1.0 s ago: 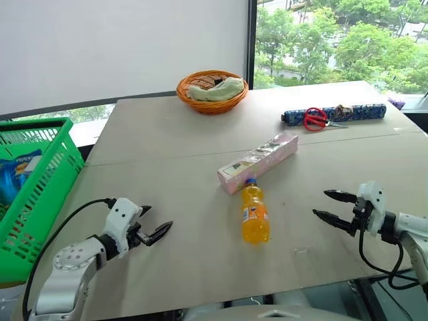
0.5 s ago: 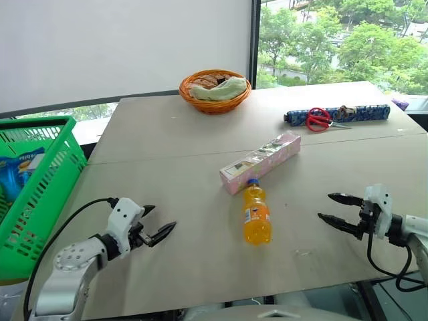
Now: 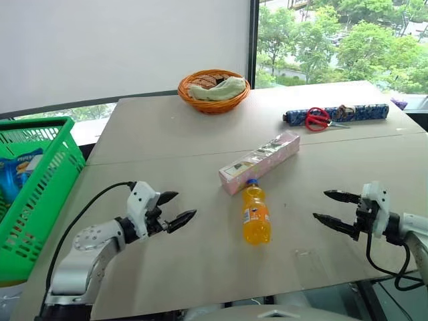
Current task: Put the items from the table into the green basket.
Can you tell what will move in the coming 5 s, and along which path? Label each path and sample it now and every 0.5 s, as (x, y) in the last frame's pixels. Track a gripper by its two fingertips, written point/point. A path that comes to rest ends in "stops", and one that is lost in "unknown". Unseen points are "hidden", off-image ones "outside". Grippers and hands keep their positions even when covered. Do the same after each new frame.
long pink box: (259, 162) (259, 162) (244, 148) (225, 130) (103, 86) (5, 151) (5, 209) hidden hidden hidden hidden
orange soda bottle: (256, 214) (255, 215) (255, 214) (253, 214) (257, 214) (266, 215) (268, 216) (260, 215) (245, 212) (240, 214) (252, 211)
left gripper: (179, 193)/(197, 210) (227, 163)/(245, 180) (215, 156)/(231, 168) (199, 147)/(214, 152) (130, 96)/(146, 96) outside outside (217, 161)/(237, 173) (231, 170)/(251, 177) (175, 147)/(193, 161) (169, 154)/(186, 171)
right gripper: (324, 192)/(312, 214) (311, 156)/(296, 179) (307, 156)/(292, 179) (306, 157)/(291, 181) (282, 131)/(270, 159) (263, 121)/(257, 153) (266, 129)/(261, 161) (289, 168)/(281, 196) (305, 177)/(288, 197) (258, 185)/(239, 195) (259, 188)/(245, 201)

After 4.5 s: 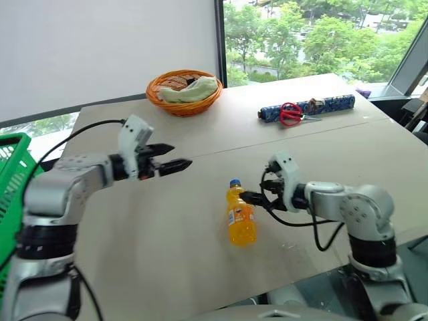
orange soda bottle: (240, 214) (252, 211) (264, 208) (267, 201) (267, 203) (221, 116) (211, 126) (204, 133) (199, 138) (90, 96) (45, 145)
left gripper: (175, 147)/(193, 161) (169, 154)/(186, 171) (164, 160)/(180, 182) (165, 161)/(181, 185) (167, 161)/(183, 185) (178, 148)/(192, 169) (193, 148)/(210, 163) (207, 150)/(225, 159) (202, 152)/(220, 160) (80, 112)/(102, 114) outside
right gripper: (258, 185)/(239, 195) (259, 188)/(245, 201) (260, 191)/(250, 208) (261, 189)/(248, 207) (262, 193)/(251, 210) (219, 101)/(200, 110) (210, 106)/(190, 117) (203, 111)/(183, 122) (215, 124)/(205, 142) (247, 132)/(244, 167) (244, 127)/(241, 162)

